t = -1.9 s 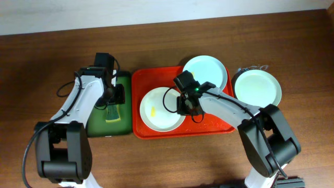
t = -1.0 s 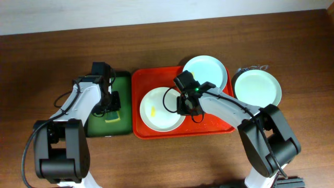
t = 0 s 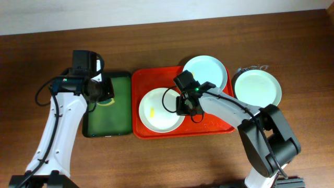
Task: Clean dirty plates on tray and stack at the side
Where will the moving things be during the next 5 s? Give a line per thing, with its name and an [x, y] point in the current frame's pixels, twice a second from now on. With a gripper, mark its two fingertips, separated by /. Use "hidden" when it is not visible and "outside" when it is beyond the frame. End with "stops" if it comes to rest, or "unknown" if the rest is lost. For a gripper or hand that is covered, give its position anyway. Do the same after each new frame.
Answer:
green and yellow sponge: [105, 95] [114, 97] [118, 98] [124, 99] [133, 100] [142, 101] [149, 103] [158, 107] [154, 105] [152, 103] [153, 101]
robot's left gripper: [104, 95]/[104, 95] [111, 95]/[111, 95] [120, 99]/[120, 99] [120, 99]/[120, 99] [123, 99]/[123, 99] [144, 104]/[144, 104] [150, 104]/[150, 104] [161, 112]/[161, 112] [155, 100]/[155, 100] [156, 108]/[156, 108] [165, 109]/[165, 109]

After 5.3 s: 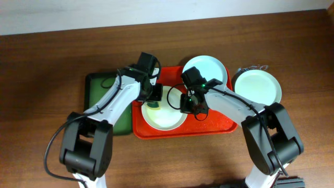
green and yellow sponge: [154, 100] [155, 100] [156, 97] [155, 101] [153, 105] [118, 100] [105, 104] [104, 106] stops
white plate: [164, 108] [164, 108] [164, 108] [164, 108] [164, 108] [164, 108] [164, 108] [164, 108] [164, 108] [164, 108] [161, 101]
robot's left gripper: [158, 103]/[158, 103] [170, 110]/[170, 110] [161, 100]/[161, 100] [162, 106]/[162, 106] [158, 108]/[158, 108] [118, 101]/[118, 101] [103, 103]/[103, 103] [95, 109]/[109, 108] [51, 98]/[79, 86] [47, 101]/[74, 87] [47, 101]/[74, 87]

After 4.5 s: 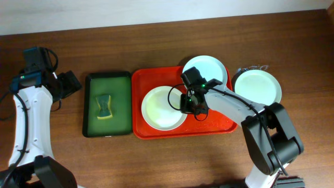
white plate: [164, 108] [161, 101] [157, 95] [153, 88] [133, 84] [113, 79] [125, 76] [120, 83] [228, 84] [268, 86] [262, 87]
robot's right gripper: [186, 110]/[188, 111] [187, 112]/[187, 112] [188, 108]/[188, 108] [174, 88]/[174, 88] [147, 86]/[147, 86] [129, 72]/[129, 72] [135, 67]/[135, 67] [140, 77]/[141, 77] [265, 79]/[265, 79] [288, 103]/[289, 105] [255, 101]/[274, 113]

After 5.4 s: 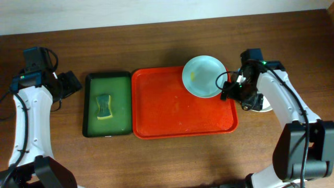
light blue plate: [205, 76] [205, 76] [205, 76] [205, 76] [205, 76] [191, 83] [173, 108] stops
robot's right gripper: [225, 100]/[249, 109] [221, 100]/[245, 108] [211, 94]/[233, 103] [206, 81]/[218, 83] [228, 76]/[235, 78] [215, 90]/[215, 90] [190, 118]/[194, 119] [187, 111]/[205, 116] [190, 103]/[212, 107] [190, 101]/[211, 104] [203, 91]/[224, 96]

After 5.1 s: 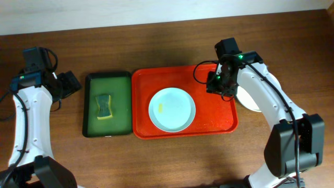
green and yellow sponge: [104, 107] [104, 107] [104, 107] [104, 107] [104, 107] [104, 107] [104, 107] [104, 105] [105, 101] [106, 98] [130, 92]
light blue plate: [172, 110] [172, 110] [174, 108] [177, 106] [180, 106] [180, 106] [180, 106] [180, 106] [179, 107] [179, 107] [172, 108]
robot's left gripper: [47, 101]/[74, 87] [47, 101]/[74, 87] [47, 101]/[74, 87] [47, 101]/[74, 87] [71, 114]/[95, 103] [95, 111]/[110, 108] [98, 109]/[108, 108] [100, 109]/[110, 107] [100, 109]/[109, 107] [103, 106]/[103, 106] [131, 93]/[131, 93]
robot's right gripper: [208, 91]/[218, 93] [194, 107]/[202, 109] [195, 113]/[195, 113] [202, 110]/[202, 110] [202, 112]/[204, 112] [202, 112]/[204, 112] [202, 112]/[204, 112] [202, 112]/[204, 112] [203, 112]/[203, 112] [202, 111]/[202, 111] [196, 110]/[196, 110]

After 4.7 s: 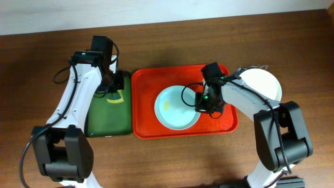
green and yellow sponge: [115, 92] [141, 95] [156, 102] [156, 104] [156, 107] [159, 100] [113, 106] [115, 111] stops
light blue plate: [177, 108] [171, 108] [170, 108] [168, 107] [167, 107] [166, 107] [166, 107] [169, 105] [214, 73] [289, 84] [163, 78]
robot's left gripper: [115, 91]/[115, 91] [144, 94]/[144, 94] [161, 106]/[161, 106] [166, 113]/[166, 113] [158, 107]/[158, 107] [161, 100]/[161, 100] [113, 105]/[113, 105] [88, 90]/[115, 83] [87, 84]/[114, 77] stops
robot's right gripper: [200, 111]/[200, 111] [193, 109]/[193, 109] [191, 109]/[191, 109] [189, 110]/[189, 110] [189, 110]/[189, 110] [189, 110]/[189, 110] [189, 110]/[189, 110] [188, 110]/[189, 110] [241, 80]/[241, 80] [318, 92]/[318, 93] [178, 72]/[179, 72]

